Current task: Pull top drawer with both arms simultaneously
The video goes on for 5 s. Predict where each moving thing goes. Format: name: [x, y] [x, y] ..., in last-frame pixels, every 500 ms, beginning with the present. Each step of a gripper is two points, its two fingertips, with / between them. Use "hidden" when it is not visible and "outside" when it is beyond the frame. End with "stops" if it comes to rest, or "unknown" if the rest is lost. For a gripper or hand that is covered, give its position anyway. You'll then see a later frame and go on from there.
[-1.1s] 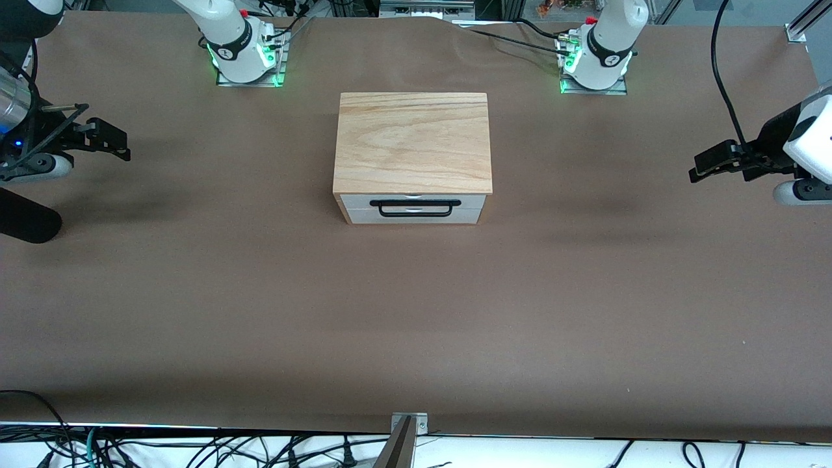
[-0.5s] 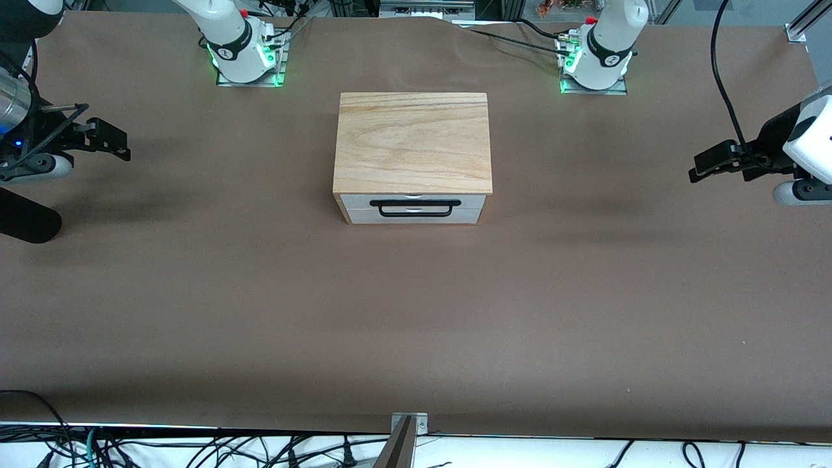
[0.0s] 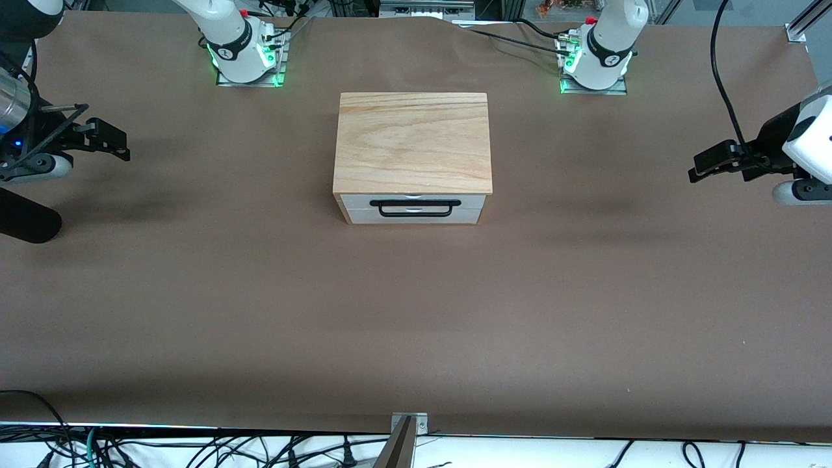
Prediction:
robot's left gripper: [691, 176]/[740, 176] [688, 177]/[737, 177] [688, 177]/[737, 177] [688, 177]/[737, 177] [671, 181]/[720, 182] [562, 199]/[599, 204] [494, 220]/[518, 224] [463, 225]/[480, 233] [451, 212]/[462, 222] [448, 206]/[454, 215] [443, 205]/[446, 210]
robot's right gripper: [74, 163]/[126, 156] [74, 163]/[126, 156] [74, 163]/[126, 156] [74, 163]/[126, 156] [90, 162]/[140, 154] [115, 169]/[161, 159] [204, 189]/[235, 178] [298, 209]/[315, 200] [360, 215]/[371, 198] [382, 216]/[388, 203] [385, 211]/[387, 207]

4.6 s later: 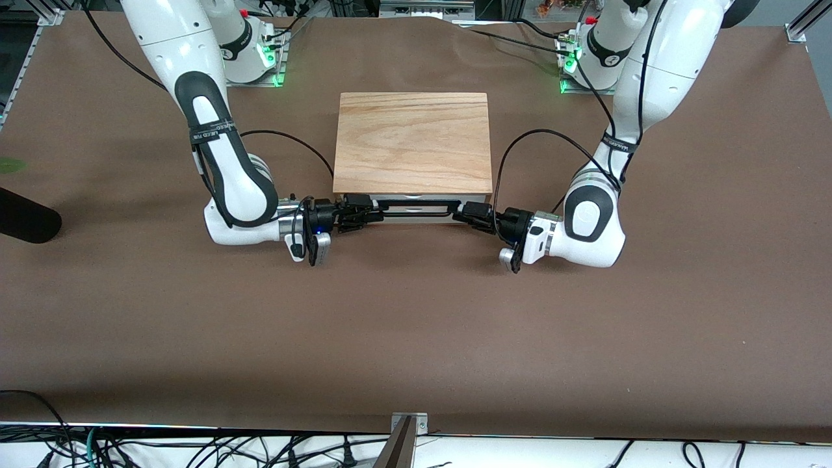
wooden top drawer with white front and black handle: [413, 159] [413, 159] [413, 159] [413, 171] [413, 203] [413, 222] [413, 229] stops
robot's left gripper: [448, 206]/[453, 214] [442, 205]/[445, 210] [442, 207]/[443, 210] [444, 222]/[445, 225] [445, 256]/[446, 259] [445, 277]/[446, 279] [443, 284]/[444, 286] [445, 288]/[449, 292] [462, 308]/[471, 312] [483, 299]/[496, 304] [559, 280]/[586, 295]
robot's right gripper: [382, 215]/[387, 205] [385, 211]/[386, 207] [384, 211]/[386, 208] [386, 228]/[387, 224] [385, 261]/[387, 257] [385, 281]/[386, 278] [383, 285]/[384, 283] [378, 290]/[384, 277] [355, 285]/[369, 265] [308, 285]/[331, 261] [226, 252]/[260, 228]

